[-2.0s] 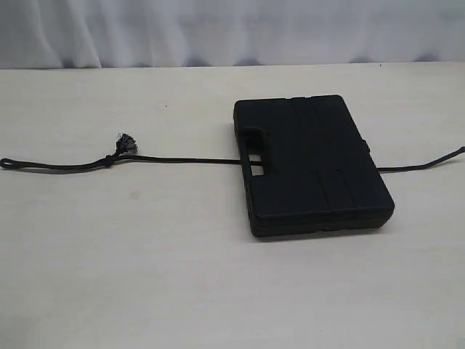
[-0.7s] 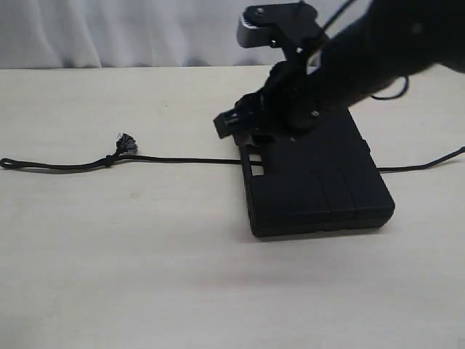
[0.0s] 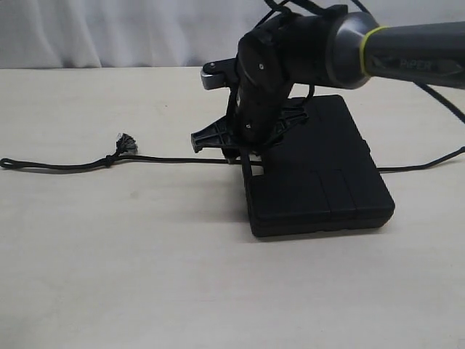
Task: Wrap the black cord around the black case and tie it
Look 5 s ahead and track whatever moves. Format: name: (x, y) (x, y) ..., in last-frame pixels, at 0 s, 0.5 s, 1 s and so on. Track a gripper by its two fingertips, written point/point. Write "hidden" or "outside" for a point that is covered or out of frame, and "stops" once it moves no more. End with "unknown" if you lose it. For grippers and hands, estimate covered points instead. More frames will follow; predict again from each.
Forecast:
black plastic case: (312, 167) (312, 167) (312, 167) (313, 164) (311, 154) (292, 147) (266, 149) (280, 146) (283, 145) stops
black cord with loop: (189, 161) (189, 161) (189, 161) (189, 161) (183, 162) (173, 165) stops
robot's right gripper: (228, 157)/(256, 150) (228, 168)/(254, 161) (231, 177)/(256, 170) (242, 175)/(252, 173) (254, 154)/(265, 151) (252, 120)/(268, 117) (244, 104)/(260, 107) (269, 103)/(285, 103) (273, 102)/(289, 102) (274, 99)/(290, 97) (273, 100)/(294, 98)

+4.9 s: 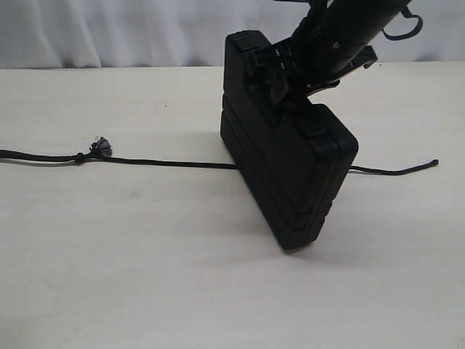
black plastic case: (283, 142) (286, 142) (287, 142) stops
robot's right gripper: (274, 99)/(290, 97) (272, 91)/(294, 88) (279, 89)/(295, 87) (284, 84)/(302, 85) (294, 83)/(312, 87) (294, 84)/(312, 87) (285, 84)/(303, 88) stops

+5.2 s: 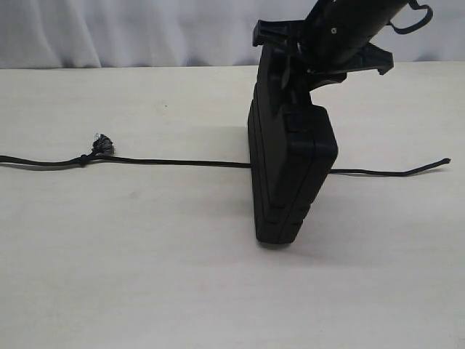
black cord with loop: (176, 162) (176, 162) (176, 162) (184, 153) (193, 144) (199, 147) (199, 148) (203, 150) (215, 155) (227, 159) (236, 154)
robot's left gripper: outside outside (55, 145)/(74, 165) (75, 145)/(92, 163) (112, 168)/(116, 169) (161, 189)/(184, 175) (131, 143)/(137, 156) (144, 178)/(121, 189) (174, 183)/(156, 199) (166, 185)/(164, 190) (168, 111)/(170, 115)

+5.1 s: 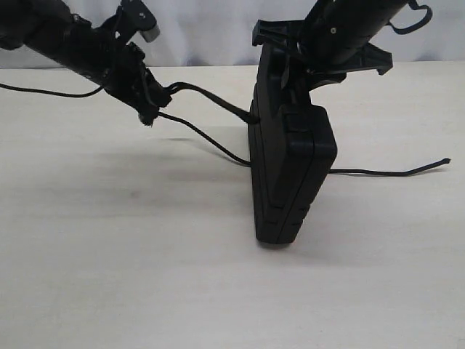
black cord with loop: (238, 153) (240, 149) (241, 145) (246, 134) (246, 131) (258, 129) (283, 132) (296, 138) (304, 144) (302, 147) (303, 150)
robot's left gripper: (167, 98)/(170, 102) (173, 85)/(176, 89) (181, 76)/(184, 80) (207, 63)/(210, 67) (194, 48)/(197, 53) (192, 43)/(196, 48) (227, 74)/(230, 80) (247, 91)/(249, 97) (271, 84)/(272, 91) (234, 89)/(237, 131) (247, 107)/(247, 108)
robot's right gripper: (283, 83)/(301, 88) (283, 83)/(301, 88) (283, 83)/(301, 88) (283, 83)/(301, 88) (283, 83)/(301, 88) (283, 83)/(301, 88) (283, 83)/(300, 88) (284, 83)/(301, 87) (278, 82)/(295, 87) (274, 82)/(291, 87) (274, 82)/(291, 87)

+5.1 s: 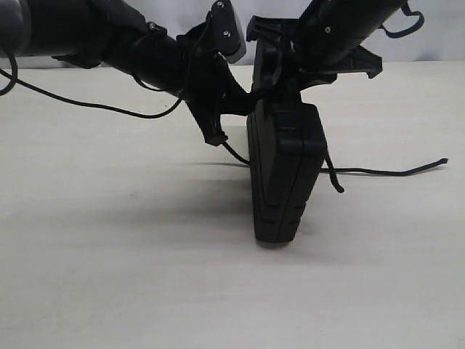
black plastic case: (284, 143) (289, 142) (279, 135) (278, 133) (279, 132) (279, 132) (279, 132) (278, 132) (276, 132) (246, 156) (187, 204)
black cord with loop: (304, 151) (307, 150) (309, 132) (301, 138) (295, 141) (294, 141) (294, 141) (294, 142) (294, 143) (271, 158) (225, 187)
robot's left gripper: (252, 106)/(252, 107) (261, 109)/(261, 110) (273, 105)/(273, 107) (246, 92)/(248, 124) (257, 104)/(257, 106) (247, 109)/(251, 129) (259, 108)/(260, 109) (251, 116)/(251, 118) (222, 99)/(225, 123) (245, 93)/(251, 131) (163, 49)/(178, 95)
robot's right gripper: (274, 82)/(291, 87) (280, 84)/(297, 89) (255, 82)/(271, 82) (250, 79)/(270, 78) (250, 68)/(274, 65) (251, 76)/(275, 73) (253, 75)/(276, 71) (246, 76)/(270, 74) (244, 76)/(268, 75) (245, 75)/(269, 73) (225, 65)/(249, 69)

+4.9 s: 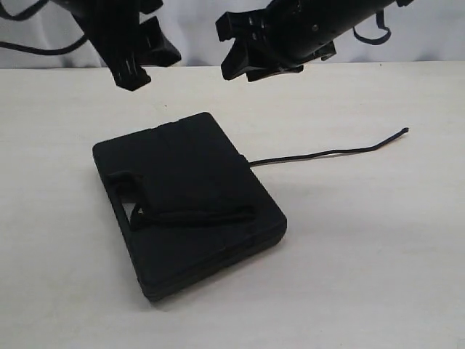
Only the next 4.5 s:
black cord with loop: (225, 186) (225, 190) (225, 187) (225, 181) (225, 174) (224, 167) (224, 164) (224, 163) (224, 161) (225, 159)
robot's left gripper: (158, 13)/(174, 64) (177, 205)/(170, 248) (198, 186)/(196, 229) (202, 201)/(202, 203) (197, 144)/(198, 145) (195, 139)/(195, 140) (195, 140)/(196, 141) (198, 144)/(198, 146) stops
robot's right gripper: (224, 70)/(248, 74) (292, 95)/(315, 97) (325, 125)/(348, 129) (323, 123)/(345, 128) (334, 132)/(355, 137) (364, 134)/(378, 151) (325, 144)/(339, 160) (330, 148)/(331, 149) (305, 135)/(307, 136) (352, 114)/(374, 117)

